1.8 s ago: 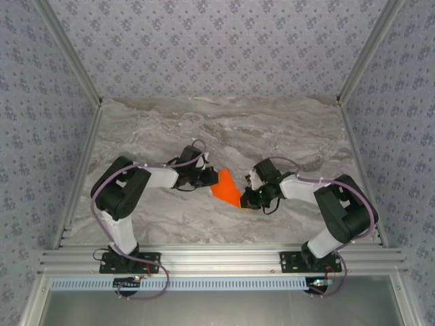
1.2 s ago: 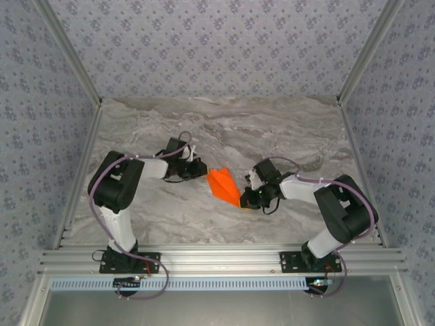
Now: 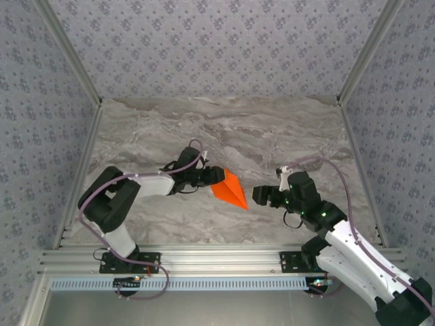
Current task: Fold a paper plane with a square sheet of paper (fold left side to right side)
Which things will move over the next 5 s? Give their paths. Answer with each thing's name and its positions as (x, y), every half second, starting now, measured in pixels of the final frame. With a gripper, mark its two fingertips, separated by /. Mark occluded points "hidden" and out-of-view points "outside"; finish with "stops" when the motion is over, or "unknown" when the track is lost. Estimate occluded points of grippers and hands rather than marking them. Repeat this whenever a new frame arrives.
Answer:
orange folded paper: (226, 187) (226, 187) (225, 181) (224, 159) (227, 159) (228, 162) (233, 169) (238, 176) (233, 184) (229, 188) (228, 190)
robot's left gripper: (217, 179)/(224, 176) (221, 176)/(226, 175) (220, 164)/(220, 164) (218, 139)/(218, 139) (221, 140)/(221, 140) (221, 142)/(222, 142) (187, 149)/(200, 150) (153, 162)/(171, 160) (151, 164)/(169, 162) (161, 169)/(178, 166) (194, 180)/(206, 177)
robot's right gripper: (253, 191)/(269, 190) (254, 193)/(271, 193) (256, 185)/(271, 187) (250, 176)/(255, 175) (231, 176)/(234, 171) (234, 173)/(234, 171) (238, 175)/(238, 175) (244, 182)/(244, 182) (234, 191)/(234, 191) (215, 214)/(227, 194) (239, 192)/(261, 185)

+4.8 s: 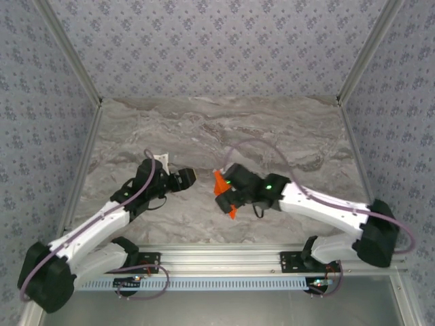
orange folded paper: (228, 190) (226, 191) (224, 192) (223, 192) (225, 191) (227, 190) (231, 195) (233, 198) (230, 194) stops
robot's left gripper: (180, 177)/(194, 174) (211, 183)/(223, 179) (219, 178)/(222, 177) (216, 178)/(216, 178) (218, 170)/(218, 170) (219, 170)/(219, 170) (220, 182)/(224, 182) (205, 177)/(219, 179) (217, 207)/(231, 217) (225, 202)/(240, 212) (224, 206)/(234, 212)
robot's right gripper: (222, 200)/(243, 185) (247, 190)/(266, 189) (248, 193)/(265, 192) (241, 187)/(255, 187) (236, 182)/(240, 179) (232, 181)/(233, 179) (236, 188)/(236, 188) (240, 192)/(240, 192) (236, 187)/(236, 187) (234, 189)/(234, 189) (235, 191)/(235, 191)

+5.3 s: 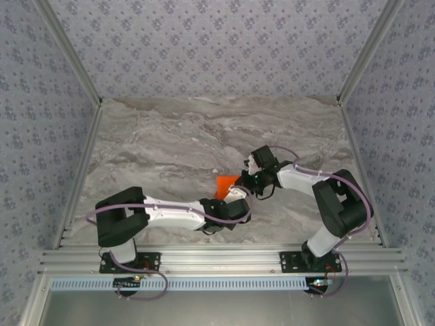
robot's left gripper: (225, 207)/(232, 211) (228, 208)/(229, 209) (229, 205)/(230, 205) (220, 205)/(220, 205) (223, 206)/(223, 206) (228, 209)/(228, 210) (225, 212)/(234, 217) (223, 213)/(231, 219) (222, 214)/(226, 217) (223, 213)/(229, 218) (226, 210)/(233, 215)
robot's right gripper: (234, 191)/(234, 191) (232, 189)/(235, 190) (247, 168)/(261, 172) (242, 188)/(257, 190) (229, 184)/(242, 189) (232, 187)/(239, 191) (236, 190)/(236, 190) stops

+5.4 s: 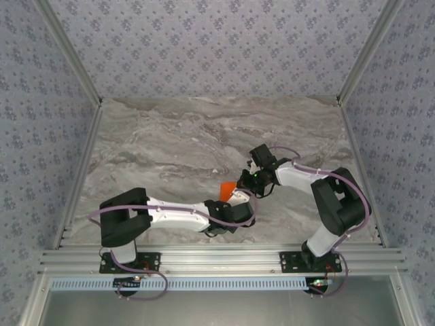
robot's left gripper: (227, 210)/(232, 213) (229, 212)/(229, 212) (223, 207)/(224, 208) (226, 206)/(229, 207) (227, 207)/(232, 208) (220, 199)/(230, 203) (227, 197)/(231, 198) (237, 200)/(239, 201) (226, 201)/(228, 202) stops
robot's right gripper: (237, 191)/(237, 191) (234, 187)/(241, 191) (241, 183)/(254, 189) (235, 185)/(248, 190) (226, 181)/(240, 187) (228, 185)/(240, 191) (243, 183)/(257, 189) (253, 197)/(259, 199) (238, 210)/(240, 210) (230, 212)/(230, 212) (230, 215)/(230, 215)

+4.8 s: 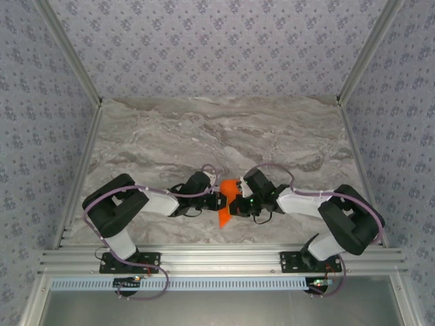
robot's left gripper: (225, 201)/(226, 201) (225, 201)/(226, 201) (225, 201)/(226, 201) (221, 198)/(226, 199) (226, 201)/(231, 202) (231, 209)/(235, 210) (222, 212)/(224, 212) (222, 212)/(223, 212) (219, 208)/(224, 209) (219, 207)/(230, 214) (223, 207)/(234, 216)
robot's right gripper: (229, 213)/(229, 213) (229, 215)/(229, 215) (229, 216)/(229, 216) (236, 200)/(241, 201) (246, 186)/(255, 190) (246, 188)/(255, 192) (241, 190)/(250, 194) (230, 188)/(237, 191) (230, 191)/(230, 191) stops

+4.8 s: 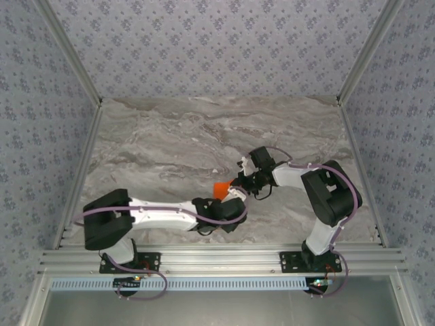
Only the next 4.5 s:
robot's left gripper: (223, 208)/(235, 217) (220, 209)/(228, 216) (222, 210)/(227, 214) (223, 211)/(226, 213) (222, 213)/(223, 213) (221, 208)/(222, 209) (220, 206)/(221, 206) (223, 206)/(223, 206) (222, 206)/(222, 206) (219, 205)/(219, 205)
robot's right gripper: (229, 193)/(229, 193) (228, 193)/(228, 193) (228, 193)/(228, 193) (228, 193)/(229, 193) (232, 180)/(238, 182) (247, 184)/(256, 188) (228, 184)/(240, 190) (218, 183)/(231, 189) (212, 182)/(226, 189) (210, 183)/(227, 189)

